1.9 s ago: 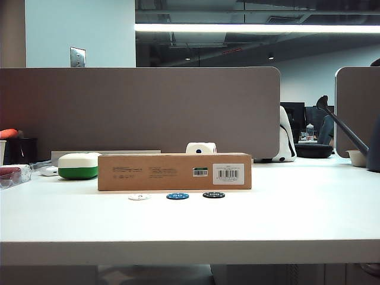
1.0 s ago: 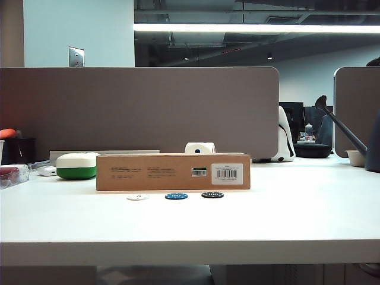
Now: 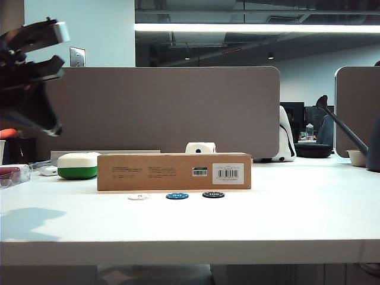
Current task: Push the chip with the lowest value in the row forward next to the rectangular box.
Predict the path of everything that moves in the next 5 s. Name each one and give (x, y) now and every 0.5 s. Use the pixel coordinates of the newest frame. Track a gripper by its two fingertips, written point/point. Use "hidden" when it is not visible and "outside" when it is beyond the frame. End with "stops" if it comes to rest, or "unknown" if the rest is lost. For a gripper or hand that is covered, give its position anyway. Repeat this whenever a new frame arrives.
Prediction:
robot's left gripper: (60, 131)/(60, 131) (96, 113)/(96, 113) (88, 125)/(88, 125) (54, 130)/(54, 130) (68, 129)/(68, 129) stops
robot's right gripper: outside outside outside (304, 68)/(304, 68) (177, 143)/(177, 143) (136, 193)/(136, 193) (137, 199)/(137, 199) (135, 201)/(135, 201) (132, 201)/(132, 201) (135, 199)/(135, 199) (136, 199)/(136, 199)

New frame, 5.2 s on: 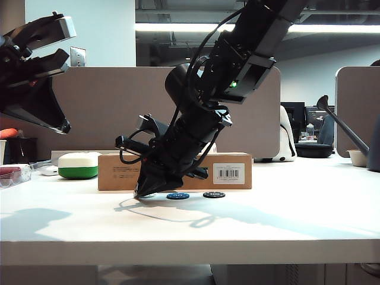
white poker chip: (146, 195) (152, 193) (159, 191) stops
robot's left gripper: (68, 129)/(68, 129) (68, 129)/(68, 129) (68, 129)/(68, 129) (68, 128)/(68, 128) (68, 128)/(68, 128) (69, 128)/(69, 128) (68, 120)/(68, 120) (64, 103)/(64, 103) (11, 65)/(11, 65) outside outside
robot's right gripper: (137, 200)/(137, 200) (147, 198)/(147, 198) (152, 196)/(152, 196) (150, 197)/(150, 197) (155, 193)/(155, 193) (147, 154)/(147, 154) (195, 109)/(195, 109) (233, 49)/(233, 49) (310, 28)/(310, 28) (364, 18)/(364, 18) (365, 17)/(365, 17)

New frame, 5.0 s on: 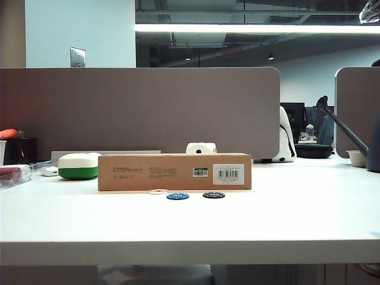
robot's right gripper: (365, 17)/(365, 17) (365, 17)/(365, 17) (365, 17)/(365, 17) (365, 17)/(365, 17) (365, 17)/(365, 17) (365, 17)/(365, 17) outside outside outside outside outside

